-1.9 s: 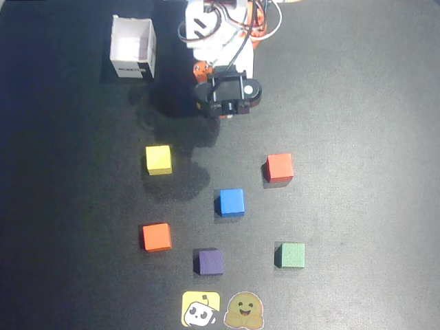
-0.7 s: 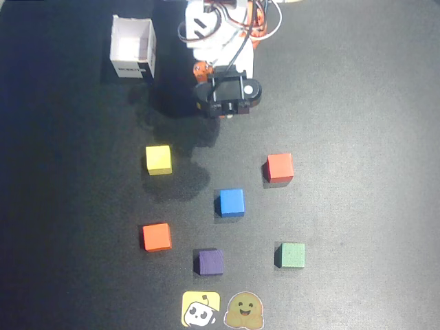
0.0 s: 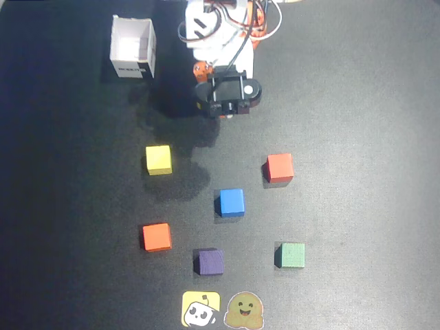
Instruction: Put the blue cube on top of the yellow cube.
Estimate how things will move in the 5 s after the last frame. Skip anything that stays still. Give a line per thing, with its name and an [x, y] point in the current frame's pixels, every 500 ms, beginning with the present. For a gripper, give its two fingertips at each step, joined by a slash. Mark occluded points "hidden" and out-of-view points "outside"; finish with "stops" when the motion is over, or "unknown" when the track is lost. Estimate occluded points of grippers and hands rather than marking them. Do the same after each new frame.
blue cube: [232, 203] [232, 203] [232, 203] [232, 203] [232, 203] [232, 203] [232, 203] [232, 203] [232, 203] [233, 203] [221, 195]
gripper: [225, 115]/[225, 115] [225, 115]/[225, 115] [225, 115]/[225, 115] [225, 115]/[225, 115] [225, 115]/[225, 115] [226, 115]/[223, 115] [225, 147]/[211, 147] [249, 185]/[227, 186] [249, 201]/[224, 201] [249, 206]/[234, 206] [240, 202]/[227, 202]

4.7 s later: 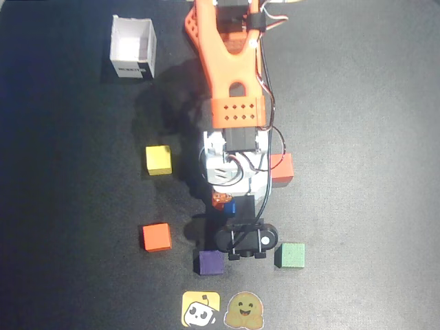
blue cube: [233, 203] [212, 190] [191, 176] [179, 168] hidden hidden hidden hidden hidden hidden hidden
gripper: [247, 206]/[233, 206] [235, 202]/[221, 201] [208, 185]/[193, 184] [186, 166]/[171, 166] [167, 150]/[152, 149] [167, 147]/[153, 145] [165, 150]/[151, 147] [165, 157]/[151, 154] [168, 157]/[154, 154] [168, 156]/[153, 153] [169, 157]/[150, 153]

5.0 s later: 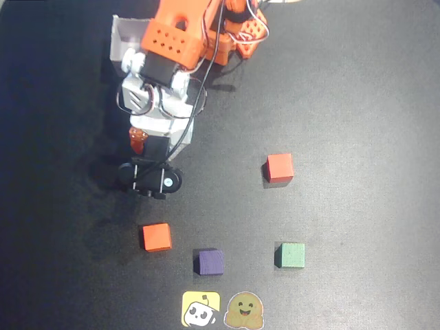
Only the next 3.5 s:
gripper: [169, 157]/[150, 153] [168, 154]/[149, 151] [177, 148]/[170, 147] [213, 145]/[213, 145] [221, 126]/[221, 126] [226, 129]/[225, 129] [227, 116]/[226, 116] [227, 115]/[226, 115]

